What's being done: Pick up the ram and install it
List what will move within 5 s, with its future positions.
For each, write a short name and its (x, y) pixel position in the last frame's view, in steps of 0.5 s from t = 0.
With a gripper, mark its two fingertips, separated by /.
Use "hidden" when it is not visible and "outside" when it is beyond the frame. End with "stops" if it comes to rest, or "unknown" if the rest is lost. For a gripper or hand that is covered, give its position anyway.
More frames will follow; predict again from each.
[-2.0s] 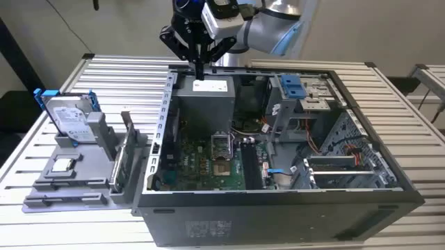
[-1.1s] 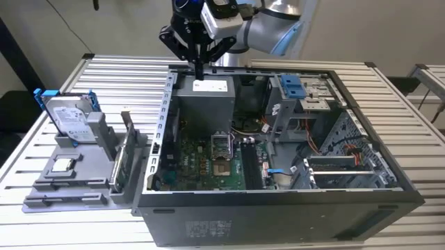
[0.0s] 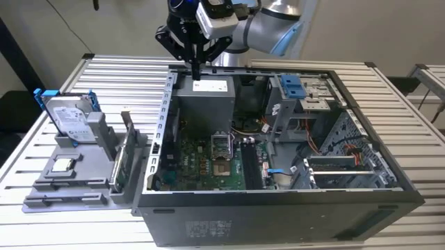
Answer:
gripper: (197, 78)/(196, 78) (196, 78)/(195, 78) (195, 78)/(195, 78) (194, 78)/(194, 78) (193, 78)/(193, 78) (192, 78)/(191, 78) (188, 78)/(188, 78) (186, 78)/(186, 78) (184, 78)/(183, 78) (177, 78)/(177, 78) (171, 78)/(170, 78)

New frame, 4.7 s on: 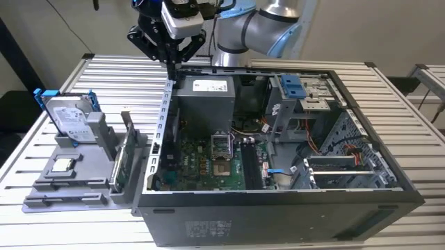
gripper: (175, 78)/(174, 78) (168, 78)/(168, 78) (160, 78)/(160, 78) (152, 79)/(152, 79) (144, 79)/(144, 79) (136, 79)/(136, 79) (127, 79)/(127, 79) (121, 79)/(120, 79) (115, 79)/(114, 79) (108, 80)/(108, 80) (103, 80)/(102, 80)

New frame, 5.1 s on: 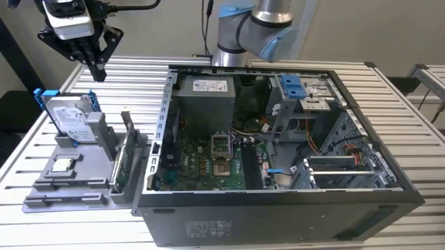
gripper: (102, 80)/(101, 80) (97, 80)/(97, 80) (92, 80)/(92, 80) (88, 81)/(88, 81) (84, 81)/(84, 81) (80, 81)/(79, 81) (75, 82)/(75, 82) (70, 82)/(69, 82) (65, 83)/(65, 83) stops

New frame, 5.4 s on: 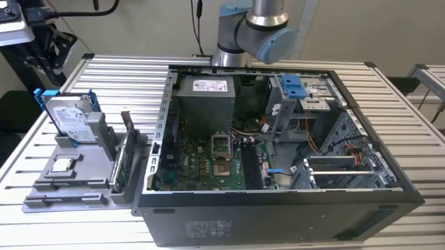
gripper: (61, 84)/(61, 84) (60, 87)/(60, 87) (59, 91)/(58, 91) (57, 95)/(56, 95) (55, 99)/(55, 99) (54, 103)/(54, 103) (53, 106)/(53, 106) (52, 109)/(51, 109) (51, 112)/(50, 112) (49, 115)/(49, 115) (47, 120)/(47, 120)

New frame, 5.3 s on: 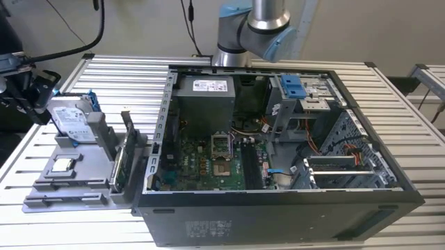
gripper: (46, 122)/(46, 122) (45, 126)/(45, 126) (43, 131)/(43, 131) (43, 135)/(43, 135) (45, 137)/(45, 137) (44, 142)/(43, 142) stops

